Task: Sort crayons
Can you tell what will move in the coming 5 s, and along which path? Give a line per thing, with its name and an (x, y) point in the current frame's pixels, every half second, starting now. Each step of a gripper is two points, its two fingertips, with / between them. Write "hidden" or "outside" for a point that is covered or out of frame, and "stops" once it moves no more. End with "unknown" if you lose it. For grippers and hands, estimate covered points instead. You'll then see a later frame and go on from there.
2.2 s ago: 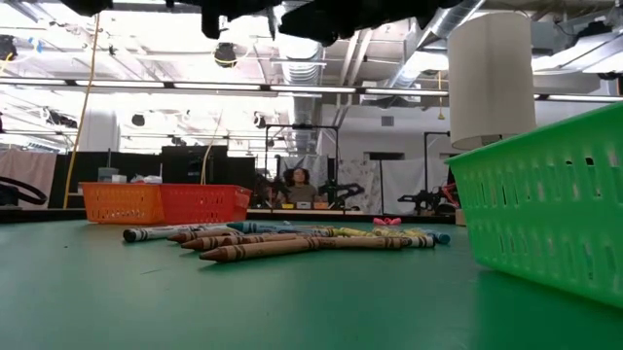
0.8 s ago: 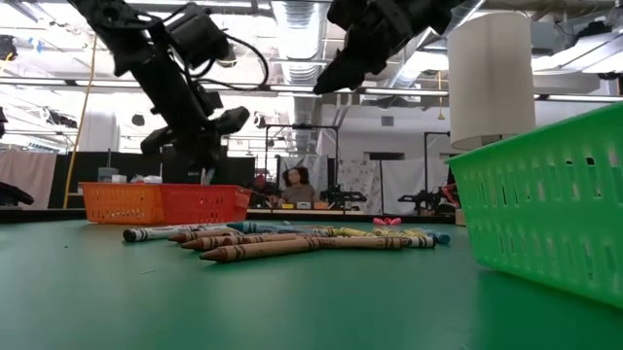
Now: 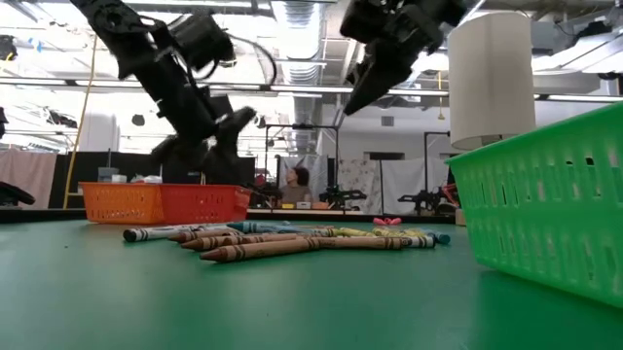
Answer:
blue crayon: (427, 235) (427, 235) (427, 235) (427, 235) (427, 235) (427, 235) (427, 235) (413, 235) (395, 224) (365, 197) (334, 103)
yellow crayon: (409, 235) (409, 235) (409, 235) (409, 235) (409, 235) (409, 235) (409, 235) (442, 237) (460, 238) (471, 237) (475, 236)
robot's left gripper: (229, 175)/(244, 168) (236, 111)/(248, 96) (232, 103)/(243, 87) (231, 102)/(243, 87) (230, 103)/(242, 88) (230, 102)/(242, 88) (230, 102)/(242, 88) (230, 102)/(242, 88) (230, 102)/(242, 88) (230, 102)/(242, 88) (252, 69)/(260, 53)
robot's right gripper: (357, 100)/(350, 108) (391, 147)/(397, 149) (445, 189)/(456, 195) (387, 188)/(400, 197) (378, 215)/(391, 218) (384, 216)/(396, 219) (379, 213)/(391, 216) (381, 227)/(393, 228) (384, 241)/(393, 241) (370, 224)/(371, 224) (317, 88)/(317, 88)

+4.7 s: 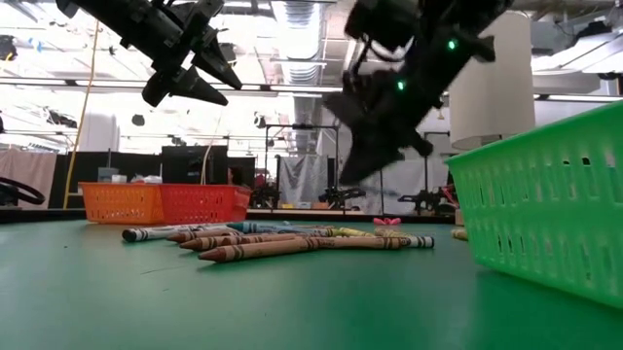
blue crayon: (353, 187) (321, 47) (309, 4) hidden hidden hidden hidden hidden (269, 63) (234, 135) (219, 164)
robot's left gripper: (231, 100)/(243, 86) (261, 28)/(260, 6) (255, 4)/outside (259, 2)/outside outside (301, 5)/outside (301, 7)/(301, 5) (300, 18)/(300, 16) (275, 79)/(276, 78) (232, 145)/(233, 145) (218, 160)/(227, 157)
robot's right gripper: (345, 180)/(345, 180) (310, 32)/(310, 32) outside outside outside outside outside outside outside (274, 2)/(280, 12) (273, 18)/(280, 28)

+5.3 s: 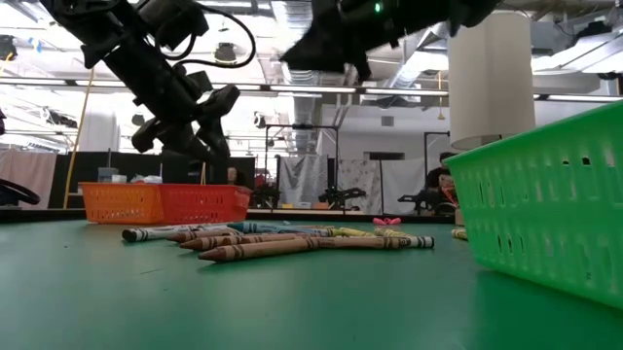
blue crayon: (296, 227) (296, 227) (296, 227) (295, 227) (294, 227) (293, 224) (290, 210) (288, 188) (292, 134) (315, 78) (305, 31)
robot's left gripper: (217, 160)/(230, 155) (223, 156)/(236, 150) (224, 156)/(238, 149) (224, 156)/(237, 150) (224, 156)/(237, 150) (224, 156)/(237, 150) (225, 155)/(238, 149) (239, 136)/(251, 128) (245, 87)/(254, 76) (252, 26)/(250, 8) (264, 21)/(260, 2)
robot's right gripper: (285, 59)/(293, 66) (302, 147)/(312, 152) (288, 189)/(299, 192) (285, 212)/(297, 213) (288, 223)/(300, 224) (293, 232)/(295, 232) (289, 229)/(289, 229) (285, 187)/(286, 187) (287, 129)/(287, 129) (314, 67)/(314, 67) (299, 25)/(299, 25)

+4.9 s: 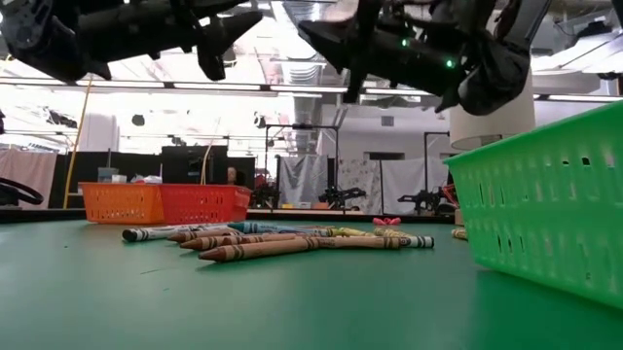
blue crayon: (306, 33) (301, 23) (289, 20) (276, 18) (270, 19) (271, 39) (259, 95) (225, 157) (217, 177) hidden hidden
robot's left gripper: (263, 19)/outside (263, 18)/outside (263, 18)/outside (263, 15)/outside (271, 16)/(270, 10) (272, 24)/(272, 23) (261, 96)/(261, 96) (230, 152)/(231, 152) (217, 165)/(230, 161) (257, 139)/(265, 129) (268, 118)/(275, 106)
robot's right gripper: (301, 33)/(301, 33) (297, 21)/(297, 22) (278, 17)/(278, 17) (272, 17)/(272, 17) (271, 21)/(271, 21) (271, 33)/(271, 37) (269, 70)/(273, 81) (269, 89)/(273, 99) (270, 99)/(274, 108) (270, 113)/(273, 122) (286, 142)/(284, 148)

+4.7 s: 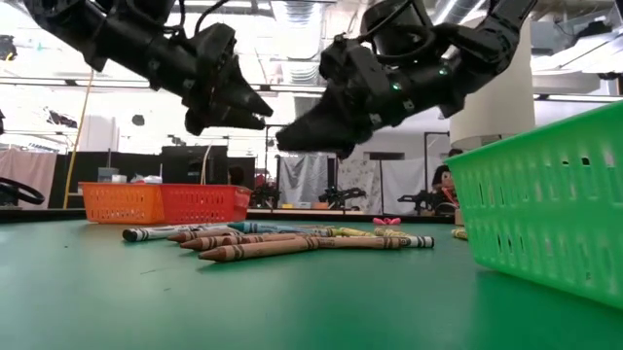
blue crayon: (275, 229) (275, 229) (275, 229) (277, 230) (281, 232) (282, 234) (278, 221) (268, 168) (255, 94) (252, 49) (256, 24)
brown crayon: (245, 241) (245, 241) (245, 241) (243, 241) (238, 240) (231, 239) stops
robot's left gripper: (266, 122)/(274, 110) (268, 118)/(275, 106) (267, 119)/(275, 106) (268, 117)/(276, 105) (269, 116)/(276, 103) (269, 116)/(276, 104) (274, 91)/(281, 75) (263, 29)/(266, 8) (225, 5)/outside (220, 20)/outside (249, 14)/outside
robot's right gripper: (277, 135)/(278, 143) (287, 143)/(284, 147) (288, 151)/(286, 154) (276, 183)/(275, 183) (282, 229)/(280, 226) (286, 241)/(287, 238) (283, 227)/(283, 227) (256, 159)/(256, 159) (247, 96)/(247, 96) (259, 33)/(259, 33) (259, 27)/(259, 27)

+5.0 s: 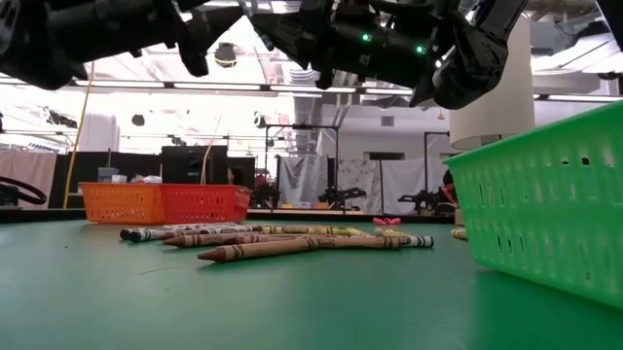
blue crayon: (256, 24) (256, 27) (255, 29) (251, 36) (231, 131) hidden hidden hidden hidden hidden hidden
yellow crayon: (475, 236) (475, 236) (475, 236) (475, 236) (475, 236) (475, 236) (475, 236) (475, 236) (471, 236) (450, 236) (437, 236)
robot's left gripper: (249, 14)/outside (264, 17)/outside (265, 22)/(265, 20) (265, 45)/(265, 44) (237, 144)/(237, 144) (224, 162)/(234, 159) (238, 160)/(251, 149) (241, 121)/(252, 103) (239, 98)/(248, 77) stops
robot's right gripper: (259, 27)/(259, 27) (256, 31)/(257, 32) (256, 32)/(257, 33) (246, 72)/(253, 80) (248, 113)/(256, 119) (250, 126)/(258, 131) (284, 182)/(293, 184) (435, 178)/(448, 179) (489, 221)/(504, 217) (488, 218)/(502, 215) (483, 221)/(492, 218)

